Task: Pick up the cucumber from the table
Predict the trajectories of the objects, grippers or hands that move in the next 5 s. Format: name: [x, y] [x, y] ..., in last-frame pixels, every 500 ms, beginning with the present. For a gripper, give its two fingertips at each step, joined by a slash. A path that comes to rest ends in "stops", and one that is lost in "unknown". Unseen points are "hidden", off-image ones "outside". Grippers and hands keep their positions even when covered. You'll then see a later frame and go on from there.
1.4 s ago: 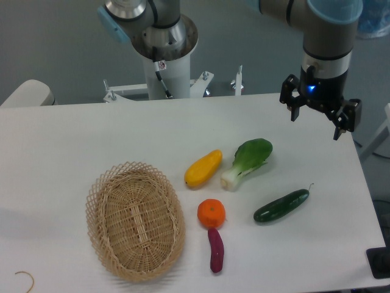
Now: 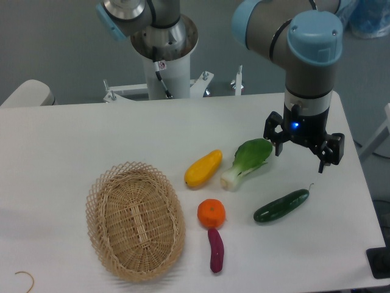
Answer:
dark green cucumber: [282, 206] [282, 206] [282, 206] [282, 206] [282, 206] [282, 206] [282, 207] [282, 210] [282, 210] [252, 199] [230, 190]
gripper: [319, 169]/[280, 154] [310, 188]/[274, 169] [295, 206]/[266, 183] [301, 213]/[273, 192] [299, 220]/[272, 199] [295, 218]/[269, 198] [291, 216]/[270, 200] [287, 212]/[276, 204] [292, 213]/[282, 206] [257, 201]/[246, 193] [233, 195]/[221, 186]

